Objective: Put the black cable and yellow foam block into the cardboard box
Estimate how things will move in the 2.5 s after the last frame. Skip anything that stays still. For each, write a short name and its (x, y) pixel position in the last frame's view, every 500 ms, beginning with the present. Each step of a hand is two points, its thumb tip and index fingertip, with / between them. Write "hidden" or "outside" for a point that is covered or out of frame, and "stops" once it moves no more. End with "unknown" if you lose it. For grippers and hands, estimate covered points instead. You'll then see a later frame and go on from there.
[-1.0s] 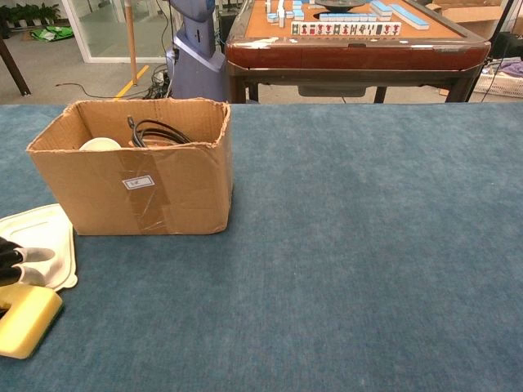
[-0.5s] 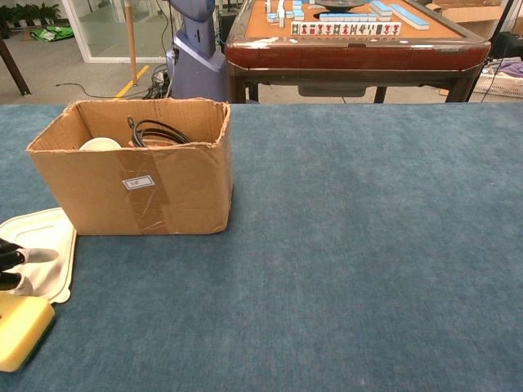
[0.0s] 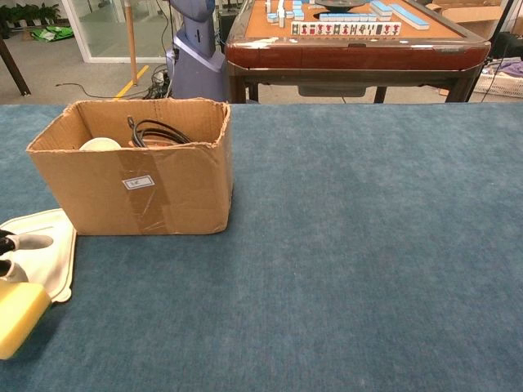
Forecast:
yellow sponge with green backing: (10, 318) (3, 235) (17, 131) (62, 89) (116, 117) (116, 117)
black and white robot hand: (0, 327)/(21, 283) (0, 302)/(5, 256) outside (40, 108)/(74, 48) (63, 125)/(108, 38) outside

